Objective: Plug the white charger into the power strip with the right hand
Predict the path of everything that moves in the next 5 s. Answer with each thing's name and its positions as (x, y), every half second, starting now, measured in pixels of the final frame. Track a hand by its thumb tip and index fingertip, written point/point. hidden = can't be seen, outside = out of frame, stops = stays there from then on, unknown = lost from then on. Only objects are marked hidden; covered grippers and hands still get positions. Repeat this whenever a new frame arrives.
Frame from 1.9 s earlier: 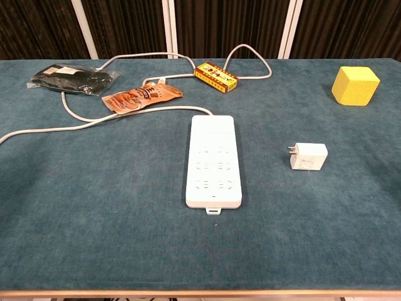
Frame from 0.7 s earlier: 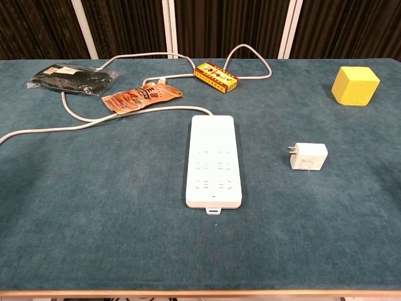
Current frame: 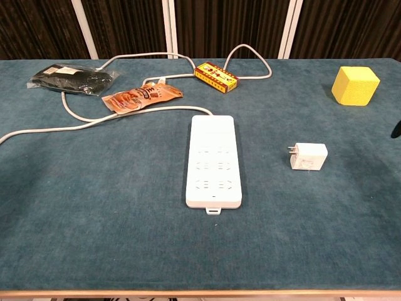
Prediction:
white charger: (308, 156) (308, 156) (308, 156) (308, 156) (308, 156) (308, 156) (308, 156) (307, 156) (300, 154) (289, 152) (286, 152)
right hand: (400, 162)/(393, 136) (385, 165)/(353, 136) (383, 172)/(350, 143) (377, 178)/(343, 149) (370, 180)/(337, 152) (364, 181)/(333, 154) (359, 182)/(329, 156) (355, 181)/(326, 154) (347, 179)/(318, 153) (338, 174)/(309, 148) (348, 149)/(319, 111)

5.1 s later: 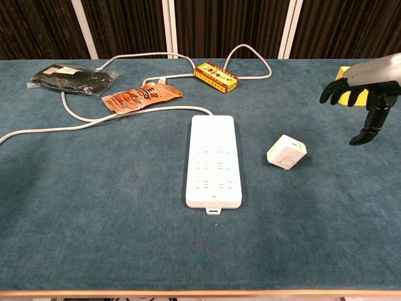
white charger: (286, 152) (286, 152) (286, 152) (286, 152) (286, 152) (285, 152) (283, 151) (279, 142) (271, 132) (264, 124) (239, 107)
right hand: (352, 143)/(321, 102) (320, 152)/(302, 110) (299, 156)/(291, 123) (293, 159)/(288, 133) (290, 155)/(287, 137) (288, 158)/(287, 138) (285, 156)/(285, 137) (282, 146)/(281, 128) (274, 136)/(270, 119) (266, 125)/(259, 110) (239, 108)/(235, 93)

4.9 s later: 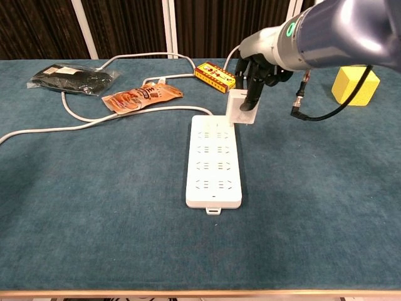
white charger: (242, 107) (223, 108) (228, 110) (230, 113) (231, 117) (230, 119) (230, 120) (228, 121) (224, 125) stops
right hand: (243, 108)/(239, 92) (224, 110)/(220, 95) (229, 112)/(225, 96) (230, 116)/(227, 100) (231, 120)/(228, 103) (230, 121)/(227, 105) (230, 123)/(227, 107) (228, 125)/(225, 108) (225, 128)/(221, 111) (224, 131)/(220, 112) (222, 135)/(216, 114)

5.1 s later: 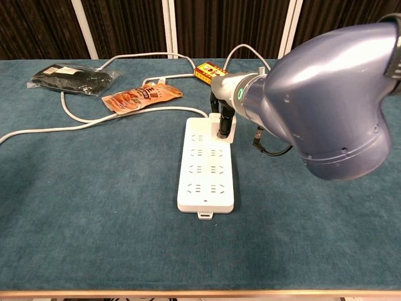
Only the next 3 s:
right hand: (222, 135)/(216, 114) (222, 137)/(215, 115) (217, 142)/(210, 117) (217, 142)/(210, 117) (220, 149)/(208, 110) (234, 129)/(218, 83) (307, 94)/(296, 44)

